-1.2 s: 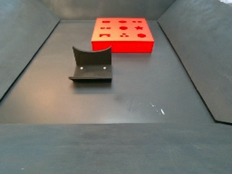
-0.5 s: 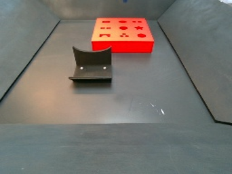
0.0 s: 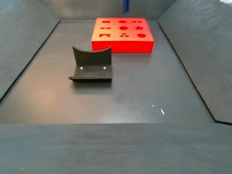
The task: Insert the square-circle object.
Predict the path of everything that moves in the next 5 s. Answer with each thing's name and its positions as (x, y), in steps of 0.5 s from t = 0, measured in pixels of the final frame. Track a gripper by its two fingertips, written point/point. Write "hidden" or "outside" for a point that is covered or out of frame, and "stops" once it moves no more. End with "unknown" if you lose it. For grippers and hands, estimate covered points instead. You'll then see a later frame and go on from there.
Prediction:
blue two-pronged square-circle peg: (126, 4) (127, 4) (127, 5) (128, 6) (132, 6) (136, 9) (137, 10) (138, 11) (138, 13) (138, 15) (138, 18)
robot gripper: outside outside (128, 0)/(127, 0) (129, 0)/(128, 0) (133, 1)/(132, 0) (137, 4)/(136, 3) (138, 8)/(137, 6) (138, 10)/(138, 9) (138, 13)/(138, 11) (138, 15)/(138, 14) (138, 18)/(138, 17)

